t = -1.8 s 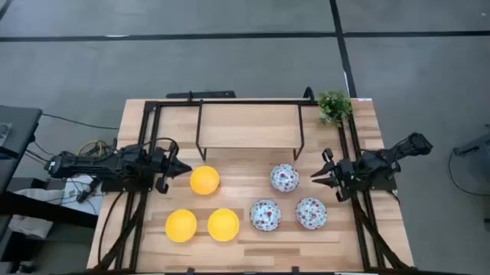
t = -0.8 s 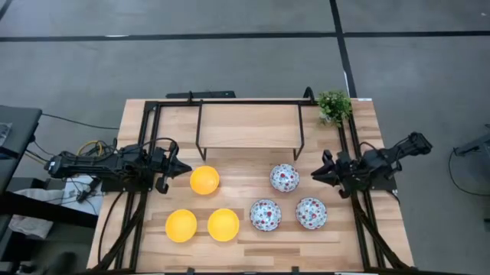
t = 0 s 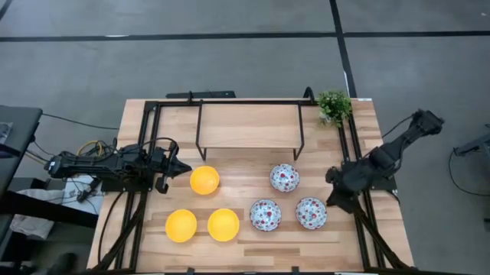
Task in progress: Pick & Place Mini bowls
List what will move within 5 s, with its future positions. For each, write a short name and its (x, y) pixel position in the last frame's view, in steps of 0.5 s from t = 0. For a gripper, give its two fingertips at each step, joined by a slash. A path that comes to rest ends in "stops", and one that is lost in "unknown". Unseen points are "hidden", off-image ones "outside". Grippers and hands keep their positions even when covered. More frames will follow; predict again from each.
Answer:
red floral bowl: (311, 213) (311, 213) (311, 213) (311, 213) (311, 213) (311, 213) (302, 210) (293, 207) (276, 198) (248, 178) (230, 149)
robot's left gripper: (192, 169)/(192, 169) (191, 168)/(191, 169) (191, 168)/(191, 168) (190, 167)/(190, 167) (190, 166)/(190, 167) (190, 166)/(189, 167) (189, 166)/(189, 166) (192, 167)/(191, 168) (193, 163)/(190, 169) (195, 155)/(192, 163) (199, 143)/(199, 150)
robot's right gripper: (327, 206)/(327, 204) (327, 208)/(329, 206) (324, 209)/(330, 205) (322, 207)/(328, 203) (321, 207)/(327, 204) (319, 209)/(323, 206) (319, 208)/(319, 208) (308, 203)/(308, 203) (281, 188)/(281, 188) (257, 170)/(257, 170) (243, 137)/(243, 137)

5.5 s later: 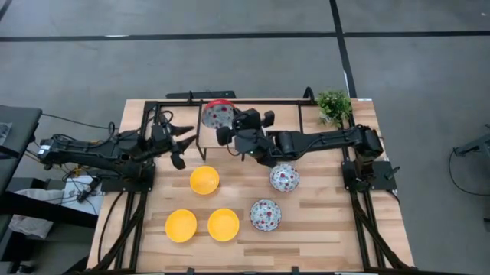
red floral bowl: (219, 115) (215, 115) (211, 115) (207, 115) (204, 117) (201, 116) (202, 122) (204, 124) (213, 121) (220, 119) (221, 118)
robot's left gripper: (195, 126)/(198, 133) (190, 117)/(195, 124) (191, 116)/(196, 122) (194, 113)/(199, 119) (194, 112)/(196, 114) (193, 111)/(194, 112) (195, 113)/(195, 113) (195, 113)/(195, 113) (207, 113)/(207, 113) (220, 112)/(220, 112) (217, 109)/(217, 109)
robot's right gripper: (234, 109)/(234, 109) (227, 107)/(227, 107) (226, 108)/(226, 108) (221, 113)/(221, 113) (219, 116)/(219, 116) (213, 118)/(215, 117) (206, 127)/(216, 121) (213, 130)/(225, 123) (251, 125)/(262, 119) (282, 128)/(290, 121) (303, 132)/(307, 128)

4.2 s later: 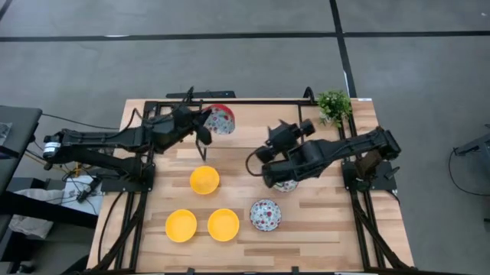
robot's left gripper: (212, 108)/(212, 109) (222, 111)/(222, 112) (215, 110)/(215, 110) (212, 117)/(212, 117) (213, 121)/(213, 121) (213, 120)/(213, 120) (213, 121)/(213, 121) (216, 117)/(216, 117) (221, 115)/(222, 115) (215, 119)/(216, 119) (216, 120)/(216, 120)
robot's right gripper: (271, 127)/(280, 120) (291, 130)/(300, 123) (308, 130)/(310, 127) (316, 136)/(316, 136) (316, 141)/(316, 141) (316, 146)/(316, 145) (318, 158)/(318, 158) stops

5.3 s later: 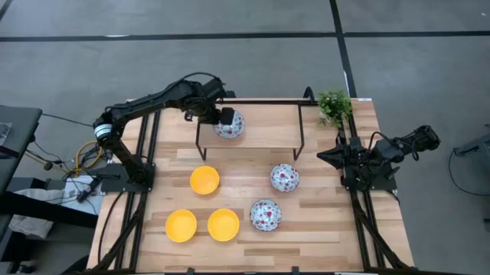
robot's left gripper: (217, 123)/(218, 123) (215, 123)/(216, 123) (215, 123)/(218, 123) (208, 116)/(213, 116) (219, 138)/(222, 140) (228, 169)/(230, 173) (216, 180)/(218, 184) (198, 165)/(200, 169) (188, 165)/(188, 170) stops
robot's right gripper: (316, 156)/(316, 155) (316, 156)/(316, 156) (316, 156)/(316, 156) (316, 156)/(316, 156) (316, 156)/(316, 155) (316, 155)/(316, 155) (318, 157)/(318, 157) (307, 171)/(307, 171) (298, 180)/(298, 180) (302, 179)/(308, 179) (297, 181)/(307, 182)

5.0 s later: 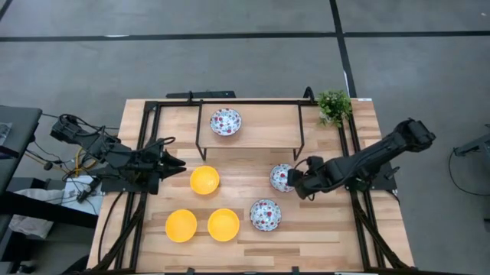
red floral bowl: (284, 178) (284, 178) (284, 178) (285, 177) (282, 177) (269, 174) (257, 151) (253, 115) (241, 102) (225, 105) (222, 106)
robot's left gripper: (187, 164)/(186, 169) (186, 166)/(186, 171) (186, 166)/(186, 171) (186, 166)/(186, 171) (187, 166)/(186, 170) (189, 167)/(188, 172) (199, 161)/(198, 170) (209, 129)/(212, 139) (211, 106)/(216, 115) (206, 99)/(213, 107) (207, 100)/(211, 104)
robot's right gripper: (297, 181)/(307, 182) (294, 177)/(302, 179) (292, 177)/(298, 179) (296, 177)/(297, 177) (296, 180)/(296, 180) (277, 174)/(277, 174) (267, 136)/(267, 136) (272, 100)/(272, 100) (253, 93)/(253, 93) (236, 96)/(236, 96) (235, 97)/(236, 97)

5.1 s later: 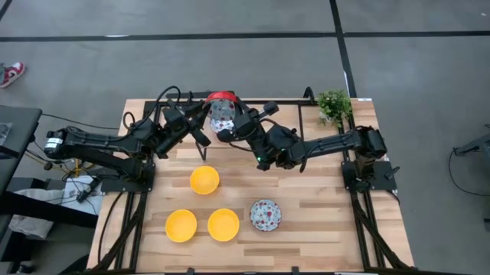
robot's left gripper: (208, 101)/(210, 103) (209, 102)/(210, 103) (210, 104)/(210, 104) (210, 105)/(210, 105) (210, 106)/(211, 106) (210, 105)/(210, 105) (205, 101)/(206, 101) (203, 100)/(203, 100) (208, 97)/(208, 97) (214, 98)/(215, 98) (218, 102)/(218, 102)
robot's right gripper: (235, 97)/(235, 97) (233, 100)/(235, 99) (227, 107)/(231, 104) (230, 107)/(234, 103) (229, 110)/(240, 102) (228, 118)/(240, 109) (240, 120)/(253, 112) (268, 108)/(269, 107) (294, 107)/(294, 107) (296, 124)/(296, 124) (286, 138)/(286, 138)

